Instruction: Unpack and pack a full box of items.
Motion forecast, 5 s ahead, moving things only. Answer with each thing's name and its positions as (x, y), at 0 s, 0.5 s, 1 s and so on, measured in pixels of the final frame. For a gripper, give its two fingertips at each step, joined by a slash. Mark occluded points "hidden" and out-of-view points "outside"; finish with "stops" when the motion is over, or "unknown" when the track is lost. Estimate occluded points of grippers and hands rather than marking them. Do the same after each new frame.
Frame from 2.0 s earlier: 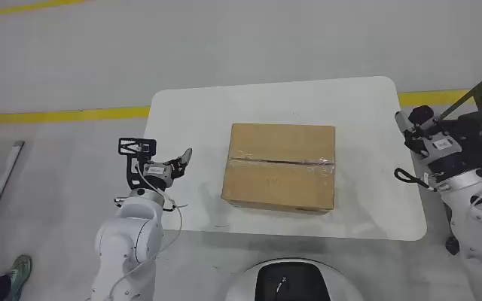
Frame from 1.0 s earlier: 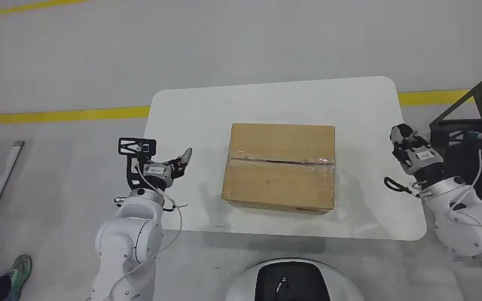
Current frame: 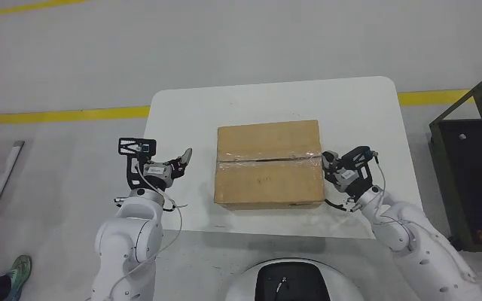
cardboard box: (269, 166) (266, 166) (265, 166) (265, 166) (258, 166) (258, 166) (258, 166) (258, 166) (258, 166) (252, 163) (252, 163)
clear packing tape strip: (269, 160) (265, 160) (264, 160) (264, 160) (258, 161) (258, 161) (258, 161) (258, 161) (258, 161) (250, 159) (250, 159)
robot's left gripper: (143, 147)/(194, 151) (143, 147)/(195, 151) (204, 134)/(254, 159) (219, 138)/(268, 165) (219, 138)/(268, 165) (263, 143)/(305, 180) (273, 143)/(313, 181) (281, 144)/(321, 178) (277, 140)/(315, 170) (284, 145)/(303, 157) (283, 143)/(301, 155)
robot's right gripper: (320, 155)/(320, 155) (331, 148)/(331, 148) (375, 144)/(375, 144) (332, 155)/(332, 155) (308, 161)/(308, 161) (353, 153)/(354, 153) (370, 157)/(371, 157) (370, 159)/(370, 159) stops

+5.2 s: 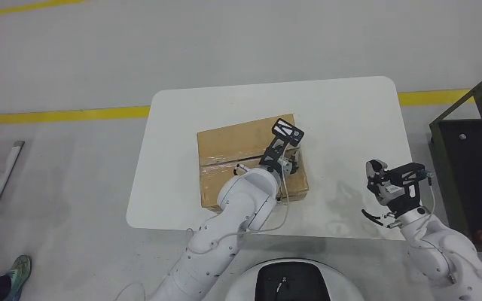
clear packing tape strip: (250, 159) (247, 158) (236, 156) (209, 153) (173, 150) (162, 159) (166, 161) (172, 163) (182, 163) stops
robot's left gripper: (282, 143)/(299, 154) (288, 148)/(288, 148) (252, 132)/(253, 132) (178, 127)/(179, 128) (129, 142)/(130, 142) (109, 152)/(109, 152) (97, 164)/(114, 162) (78, 163)/(136, 156) (195, 133)/(242, 148) (202, 133)/(248, 150) (210, 133)/(251, 158)
robot's right gripper: (367, 162)/(368, 162) (367, 161)/(367, 161) (364, 148)/(364, 148) (359, 146)/(359, 146) (359, 149)/(359, 148) (359, 153)/(359, 153) (360, 154)/(360, 154) (357, 154)/(358, 154) (332, 162)/(332, 162) (306, 174)/(306, 174) (306, 182)/(306, 182)

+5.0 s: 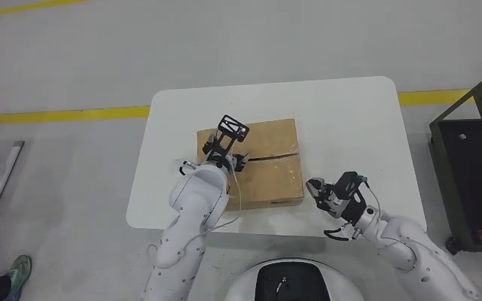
cardboard box: (249, 166) (249, 166) (249, 166) (253, 164) (262, 163) (273, 171) (272, 166) (272, 159) stops
robot's left gripper: (210, 133)/(251, 158) (225, 135)/(261, 166) (219, 130)/(251, 162) (239, 136)/(253, 152) (261, 142)/(262, 143) (270, 141)/(276, 148) (258, 88)/(291, 126) (257, 76)/(287, 112) (258, 75)/(289, 110) (244, 97)/(285, 129) (230, 136)/(271, 172)
robot's right gripper: (306, 182)/(306, 182) (325, 174)/(325, 173) (327, 172)/(327, 172) (328, 173)/(329, 172) (348, 164)/(349, 164) (369, 160)/(370, 160) (373, 160)/(373, 160) (380, 163)/(380, 163) (381, 161)/(382, 161) (385, 151)/(386, 151) (359, 189)/(359, 189)

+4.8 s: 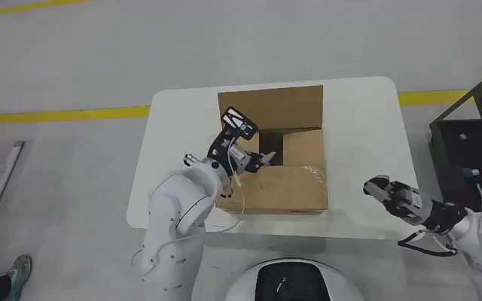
robot's left gripper: (234, 122)/(276, 157) (230, 137)/(271, 173) (230, 137)/(271, 173) (230, 137)/(271, 173) (230, 137)/(271, 173) (230, 137)/(271, 173) (230, 137)/(271, 173) (229, 131)/(272, 168) (236, 131)/(278, 168) (241, 142)/(279, 180) (246, 154)/(282, 196)
robot's right gripper: (363, 182)/(363, 181) (358, 189)/(358, 188) (340, 154)/(340, 154) (322, 154)/(322, 154) (315, 167)/(315, 166) (319, 180)/(320, 173) (309, 194)/(309, 192) (314, 179)/(314, 179) (311, 185)/(311, 185) (312, 194)/(317, 171) (345, 150)/(345, 150)

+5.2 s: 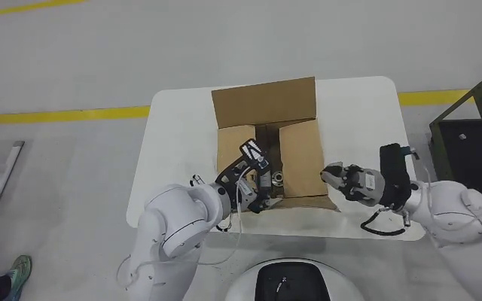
cardboard box: (267, 154) (268, 157) (269, 161) (270, 162) (270, 162) (265, 167) (265, 167) (268, 166) (281, 166) (289, 166) (286, 166)
robot's left gripper: (247, 160)/(282, 204) (225, 151)/(262, 190) (229, 145)/(268, 182) (233, 146)/(271, 183) (244, 147)/(280, 185) (234, 145)/(269, 180) (229, 146)/(258, 181) (243, 158)/(245, 161) (250, 156)/(251, 156) (235, 146)/(259, 163) (186, 131)/(230, 158)
robot's right gripper: (320, 171)/(320, 171) (298, 207)/(298, 207) (302, 193)/(302, 192) (352, 156)/(352, 155) (327, 177)/(327, 177) (316, 191)/(316, 191) (320, 189)/(321, 189) (326, 180)/(326, 180) (345, 159)/(345, 159) (325, 177)/(325, 177) (325, 177)/(325, 176)

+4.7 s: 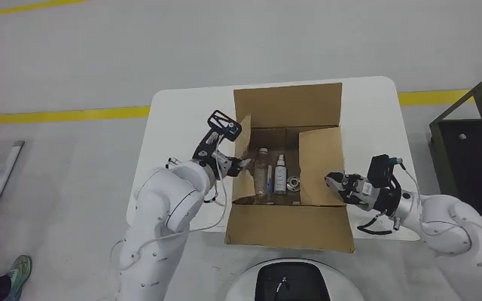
robot's left gripper: (214, 138)/(252, 164) (176, 132)/(219, 157) (177, 141)/(218, 164) (178, 125)/(222, 154) (247, 127)/(289, 169) (290, 156)/(327, 199) (297, 168)/(333, 200) (302, 168)/(335, 186) (289, 164)/(320, 174) (298, 175)/(325, 183) (314, 168)/(340, 183)
robot's right gripper: (324, 177)/(324, 177) (325, 177)/(325, 177) (325, 177)/(325, 177) (357, 150)/(358, 149) (378, 153)/(379, 153) (367, 165)/(367, 165) (351, 174)/(351, 174) (342, 181)/(342, 181) (341, 183)/(341, 182) (339, 184)/(339, 184) (348, 176)/(349, 175)

